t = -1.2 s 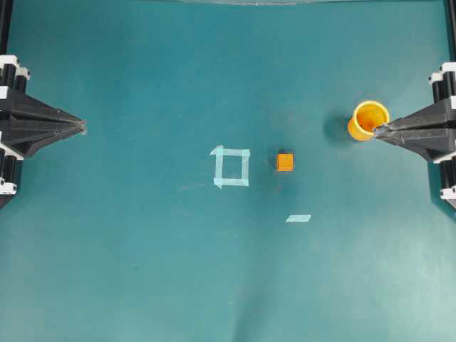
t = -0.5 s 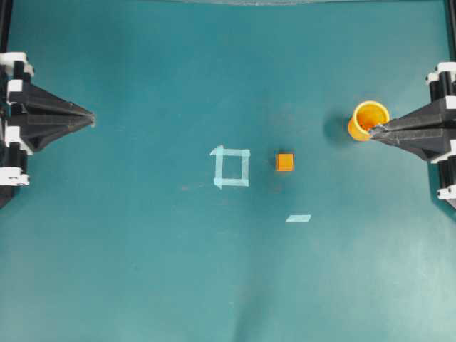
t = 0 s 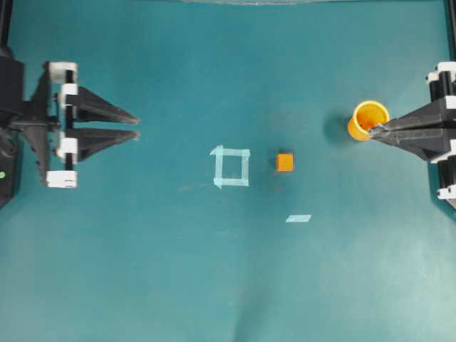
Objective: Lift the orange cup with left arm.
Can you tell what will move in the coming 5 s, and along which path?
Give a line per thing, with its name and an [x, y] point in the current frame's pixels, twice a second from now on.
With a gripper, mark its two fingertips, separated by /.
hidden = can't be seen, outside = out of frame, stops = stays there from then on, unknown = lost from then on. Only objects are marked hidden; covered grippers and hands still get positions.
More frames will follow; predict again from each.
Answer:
left gripper: [138, 120]/[138, 135] [203, 110]/[205, 151] [258, 114]/[263, 155] [297, 121]/[303, 160] [318, 119]/[323, 158] [339, 117]/[343, 156] [353, 112]/[358, 152] [357, 104]/[363, 143] [362, 99]/[368, 137] [367, 97]/[374, 134] [370, 96]/[377, 130]
right gripper: [369, 130]/[369, 136] [367, 131]/[367, 136] [365, 131]/[365, 137] [365, 131]/[365, 137] [365, 131]/[365, 137] [365, 131]/[365, 137] [364, 131]/[364, 137] [362, 132]/[362, 138] [360, 133]/[360, 139] [358, 134]/[358, 140] [356, 135]/[356, 141]

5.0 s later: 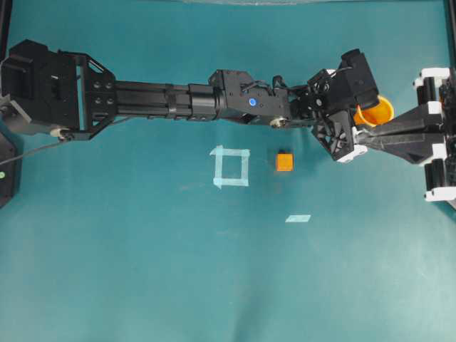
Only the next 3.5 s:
orange cup: [373, 113] [379, 111] [385, 109] [393, 104] [401, 95] [402, 92] stops
left gripper: [370, 96]/[377, 130] [377, 94]/[383, 127] [383, 92]/[388, 125] [390, 87]/[396, 120] [399, 79]/[405, 111] [400, 76]/[405, 109] stops

